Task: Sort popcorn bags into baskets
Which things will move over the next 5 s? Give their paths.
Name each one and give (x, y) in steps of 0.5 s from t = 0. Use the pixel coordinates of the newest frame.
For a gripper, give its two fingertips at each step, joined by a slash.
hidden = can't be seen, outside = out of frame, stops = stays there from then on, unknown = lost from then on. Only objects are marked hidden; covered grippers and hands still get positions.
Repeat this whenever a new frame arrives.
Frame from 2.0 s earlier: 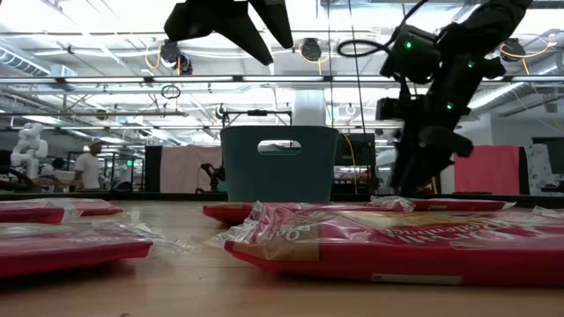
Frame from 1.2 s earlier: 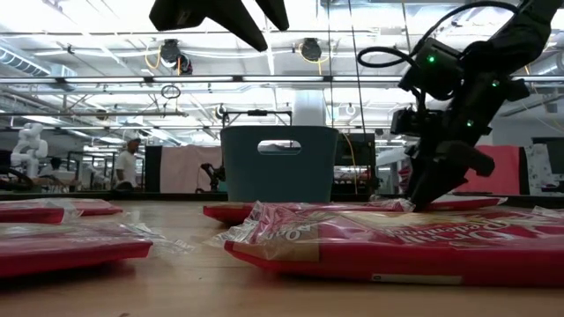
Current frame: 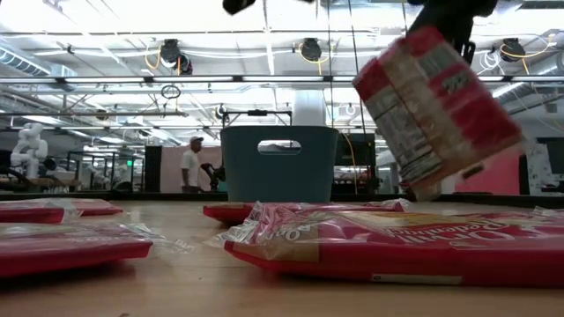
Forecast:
red popcorn bag: (436, 108) (414, 44) (397, 28) (386, 25) (376, 19) (339, 7) (295, 7) (285, 10) (293, 8) (299, 6) (305, 4)
robot's left gripper: (313, 1)/outside outside outside outside outside outside outside outside outside outside outside
robot's right gripper: (410, 36)/(410, 36) outside outside outside outside outside outside outside outside outside outside

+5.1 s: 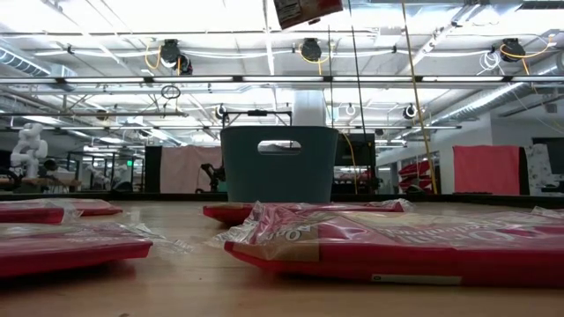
red popcorn bag: (306, 4) hidden (291, 0) (284, 7) (279, 17) (278, 23) (279, 23) (282, 24) (286, 29) (278, 39) (264, 50)
robot's left gripper: outside outside outside (210, 4)/outside (225, 30)/(240, 4) (215, 9)/outside (232, 24)/outside (264, 36)/(274, 13) (265, 27)/(266, 25) (259, 27)/(259, 26) (246, 40)/(247, 38)
robot's right gripper: outside outside outside (288, 7)/(287, 4) (286, 16)/(286, 14) (282, 19)/(282, 18) (283, 18)/(283, 16) (285, 21)/(284, 19) (281, 26)/(283, 16) outside outside

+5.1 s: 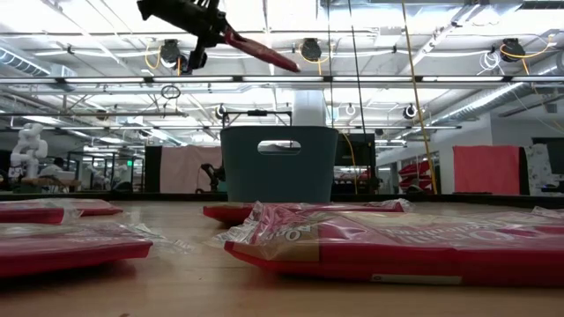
red popcorn bag: (262, 52) (271, 82) (260, 119) (261, 122) (265, 113) (269, 123) (271, 137) (273, 145) hidden hidden hidden
robot's left gripper: (245, 43)/(245, 42) (254, 74)/(254, 72) (245, 108)/(245, 107) (245, 110)/(246, 109) (255, 96)/(255, 95) (259, 123)/(259, 122) (260, 142)/(261, 140) (261, 129)/(262, 127) (266, 152)/(268, 150) (263, 160)/(267, 155) (254, 161)/(266, 148)
robot's right gripper: outside outside/(349, 8) (338, 6)/(347, 19) (324, 12)/(331, 27) (319, 10)/(325, 25) (327, 20)/(332, 33) (330, 25)/(335, 37) (329, 30)/(336, 42) stops

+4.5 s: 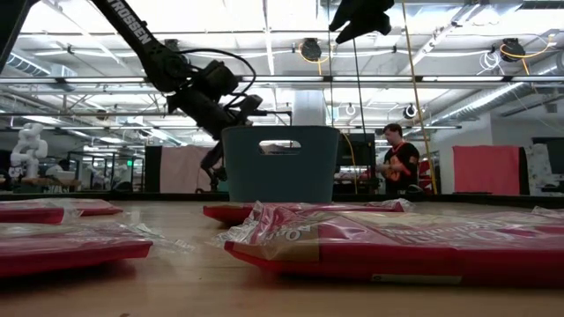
robot's left gripper: (263, 160)/(267, 155) (254, 161)/(266, 148) (251, 140)/(262, 126) (261, 110)/(261, 109) (226, 64)/(226, 63) (204, 75)/(204, 74) (206, 76)/(206, 76) (205, 78)/(205, 77) (205, 78)/(206, 76) (198, 85)/(200, 82) (194, 85)/(196, 83)
robot's right gripper: (331, 31)/(337, 42) (331, 31)/(337, 42) (331, 31)/(337, 43) (308, 7)/(315, 20) (260, 27)/(262, 31) (254, 105)/(254, 106) (262, 170)/(262, 170) (272, 189)/(272, 189) (269, 150)/(269, 150) (284, 85)/(284, 85) (305, 3)/(305, 3)

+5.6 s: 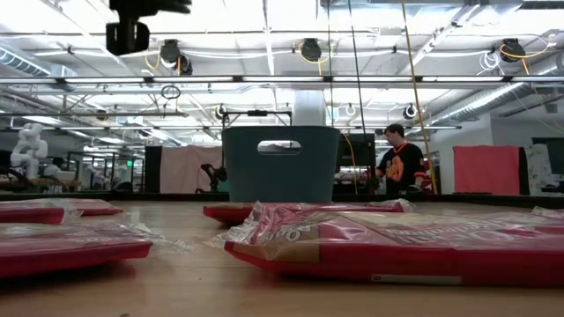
red popcorn bag: (307, 212) (307, 212) (307, 212) (307, 212) (337, 212) (347, 212) (345, 197) (356, 172) (366, 146) (375, 139) (385, 146)
robot's left gripper: (189, 13)/(190, 7) (162, 72)/(171, 47) (177, 184)/(219, 137) (190, 203)/(227, 174) (216, 237)/(255, 204) (236, 249)/(246, 241) (253, 190)/(253, 190) (281, 133)/(281, 133) (322, 63)/(322, 63) (323, 63)/(323, 63) (314, 87)/(314, 87)
robot's right gripper: outside outside outside outside outside outside outside (439, 61)/(438, 80) (385, 84)/(372, 114) (364, 101)/(342, 133) (385, 100)/(367, 125)

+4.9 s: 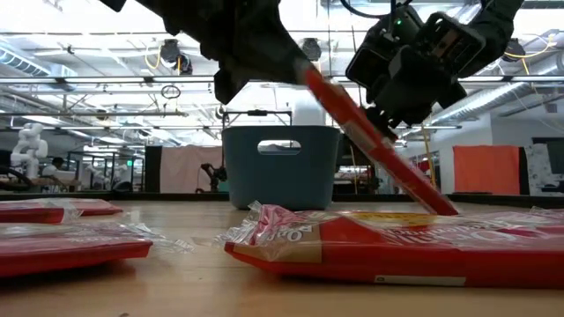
red popcorn bag: (382, 147) (398, 141) (415, 89) (447, 39) hidden hidden hidden (339, 2) (340, 10) (341, 17) (342, 24)
red popcorn bag: (412, 248) (404, 252) (398, 254) stops
robot's left gripper: (317, 79)/(317, 79) (311, 92)/(312, 91) (298, 62)/(318, 16) (288, 29)/outside (292, 33)/outside (304, 25)/outside (312, 3)/outside outside (304, 28)/outside (300, 41)/(303, 1) (308, 45)/(308, 2)
robot's right gripper: (380, 103)/(358, 133) (378, 96)/(377, 98) (391, 48)/(391, 50) (424, 16)/(424, 18) outside outside outside outside outside (338, 4)/(338, 6) (332, 12)/(331, 14)

